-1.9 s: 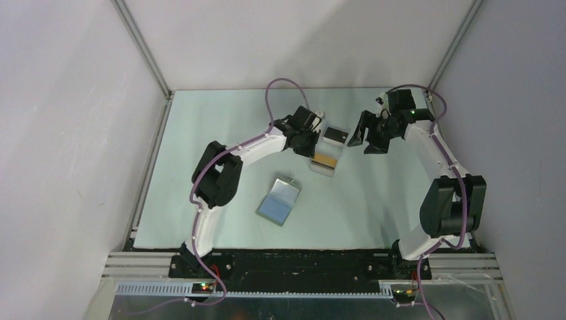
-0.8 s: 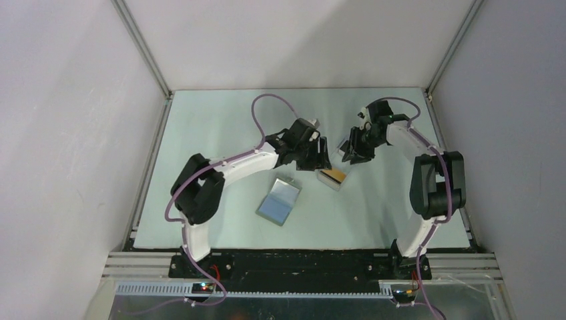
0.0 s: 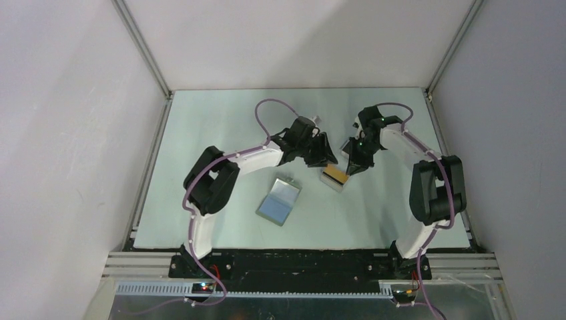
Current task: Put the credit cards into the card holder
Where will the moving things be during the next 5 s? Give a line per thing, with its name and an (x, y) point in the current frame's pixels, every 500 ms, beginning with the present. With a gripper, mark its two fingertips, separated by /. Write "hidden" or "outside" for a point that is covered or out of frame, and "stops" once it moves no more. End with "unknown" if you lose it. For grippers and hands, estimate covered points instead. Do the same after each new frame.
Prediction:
clear plastic tray: (343, 165) (343, 165) (343, 166) (344, 168) (345, 171) (346, 173) (349, 172) (353, 174) (357, 178) (361, 181) (360, 183)
gold card with black stripe: (335, 175) (335, 175) (337, 176) (338, 178) (338, 182) (339, 184) (341, 181) (342, 181) (344, 183) stops
black card: (351, 149) (351, 149) (351, 150) (350, 152) (351, 155) (353, 157) (358, 156) (364, 161) (372, 169) (379, 176) (378, 179)
robot's left gripper: (327, 163)/(336, 161) (317, 154)/(331, 153) (308, 171)/(322, 171) (312, 176)/(327, 178) (320, 183)/(327, 184) (328, 194)/(328, 194) (324, 180)/(324, 180) (329, 170)/(329, 170) (300, 143)/(307, 141) (286, 141)/(294, 139) (288, 155)/(296, 153)
robot's right gripper: (348, 173)/(350, 174) (355, 164)/(365, 166) (353, 165)/(366, 168) (358, 170)/(358, 170) (352, 156)/(361, 159) (347, 166)/(347, 166) (356, 178)/(356, 178) (346, 180)/(352, 180) (335, 185)/(347, 183) (337, 185)/(337, 185) (332, 190)/(333, 189)

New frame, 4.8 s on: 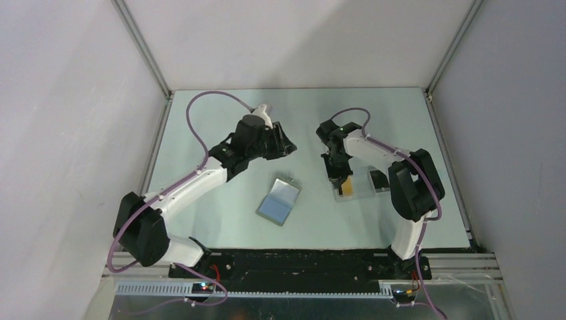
robot's left gripper: (287, 148)/(295, 147) (297, 165)/(307, 164) (315, 184)/(326, 182) (325, 180)/(335, 178) (327, 183)/(333, 182) stops
robot's right gripper: (336, 188)/(336, 188) (323, 186)/(335, 185) (347, 186)/(354, 188) (345, 186)/(347, 187) (345, 186)/(348, 187) (346, 187)/(347, 187) (346, 185)/(347, 185) (342, 182)/(344, 182) (338, 181)/(340, 181) (335, 184)/(338, 185) (342, 181)/(342, 181)

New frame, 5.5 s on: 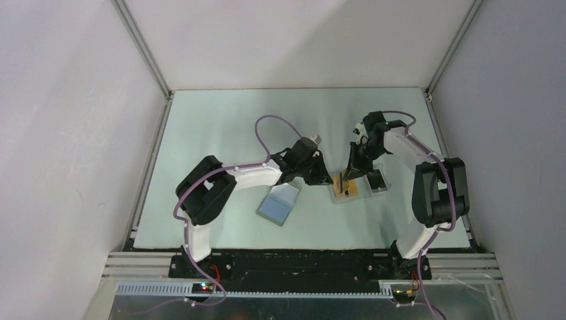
gold card with black stripe: (348, 183) (354, 185) (361, 186) stops
robot's right gripper: (345, 179)/(345, 179) (346, 179)/(352, 180) (350, 178)/(362, 181) (354, 178)/(360, 180) (350, 182)/(350, 182) (344, 180)/(346, 181) (348, 180)/(353, 182) (346, 184)/(349, 184) (348, 184)/(348, 184) (342, 179)/(342, 179) (336, 181)/(338, 182)

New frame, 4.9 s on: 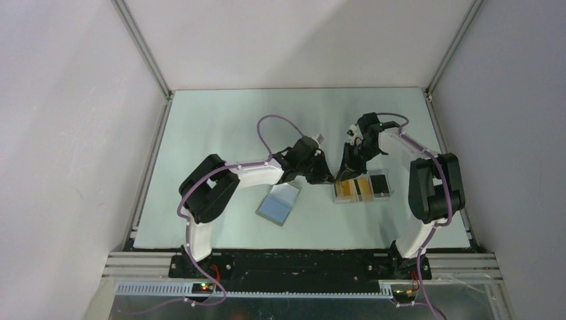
gold card with black stripe: (342, 186) (343, 185) (338, 182) (324, 176) (308, 175) (296, 182) (286, 189) (290, 193) stops
robot's left gripper: (334, 182)/(334, 182) (334, 182)/(334, 182) (321, 178)/(334, 176) (296, 161)/(311, 158) (258, 202)/(270, 194) (249, 213)/(263, 197) (251, 223)/(265, 209) (264, 212)/(274, 200) (266, 192)/(272, 188) (256, 186)/(268, 181) (251, 196)/(264, 192)
robot's right gripper: (337, 180)/(338, 181) (338, 184)/(338, 184) (339, 178)/(339, 178) (334, 168)/(334, 168) (308, 174)/(308, 174) (292, 183)/(292, 183) (286, 188)/(286, 188) (290, 192)/(290, 192) stops

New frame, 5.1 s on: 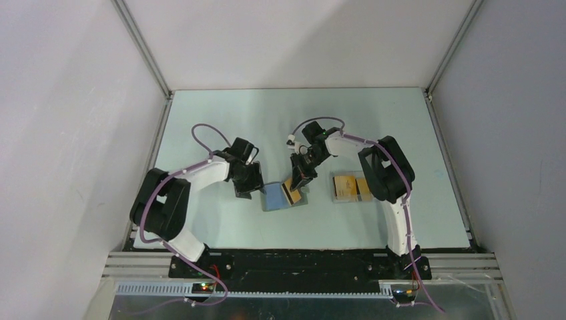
gold card with black stripe: (292, 191) (291, 194) (288, 193) (287, 192) (291, 194) (295, 195) (298, 195) (300, 198) (300, 199) (297, 194) (296, 193)
robot's left gripper: (251, 197)/(265, 193) (255, 196)/(267, 193) (257, 196)/(268, 193) (257, 196)/(268, 193) (258, 195)/(267, 193) (261, 196)/(272, 192) (269, 199)/(276, 196) stops
robot's right gripper: (291, 190)/(291, 190) (292, 194)/(292, 194) (288, 193)/(288, 193) (285, 188)/(285, 188) (292, 193)/(292, 193) (294, 192)/(294, 192) (297, 193)/(297, 193) (300, 197)/(300, 197) (301, 199)/(301, 199) (296, 194)/(296, 194) (296, 192)/(296, 192)

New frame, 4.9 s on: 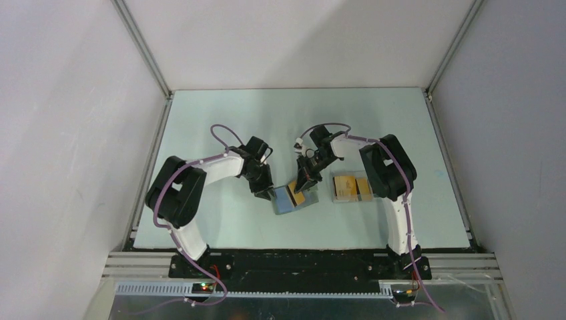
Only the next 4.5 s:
gold card with black stripe: (296, 193) (296, 193) (295, 193) (293, 193) (296, 194) (292, 195) (285, 197) stops

